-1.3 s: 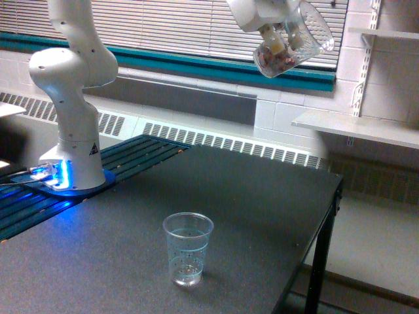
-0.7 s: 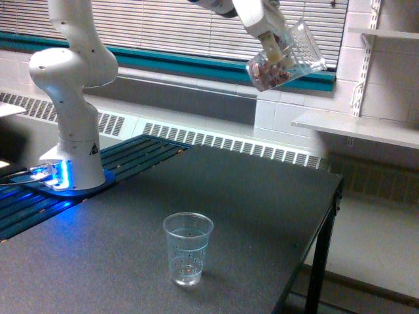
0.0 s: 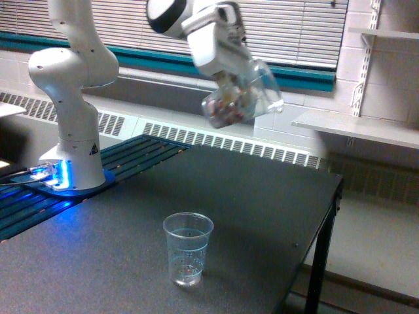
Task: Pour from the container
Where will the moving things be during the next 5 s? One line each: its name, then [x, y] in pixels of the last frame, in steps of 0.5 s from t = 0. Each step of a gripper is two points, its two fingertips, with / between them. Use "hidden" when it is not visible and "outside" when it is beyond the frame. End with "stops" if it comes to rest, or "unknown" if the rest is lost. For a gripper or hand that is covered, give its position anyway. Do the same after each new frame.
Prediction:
clear plastic container: [244, 96] [202, 122] [162, 143] [142, 146] [136, 152] [134, 152] [136, 153] [139, 140] [136, 129] [126, 126] [122, 130]
red and white candies: [227, 110] [185, 132] [145, 151] [124, 155] [118, 157] [116, 156] [117, 156] [121, 145] [118, 132] [109, 129] [105, 132]
gripper: [238, 108]/[239, 108] [200, 127]/[202, 128] [155, 153]/[157, 153] [137, 151]/[140, 151] [133, 158]/[136, 158] [132, 156]/[134, 156] [134, 158]/[136, 159] [137, 143]/[139, 144] [134, 131]/[135, 133] [123, 127]/[125, 128] [119, 132]/[120, 133]

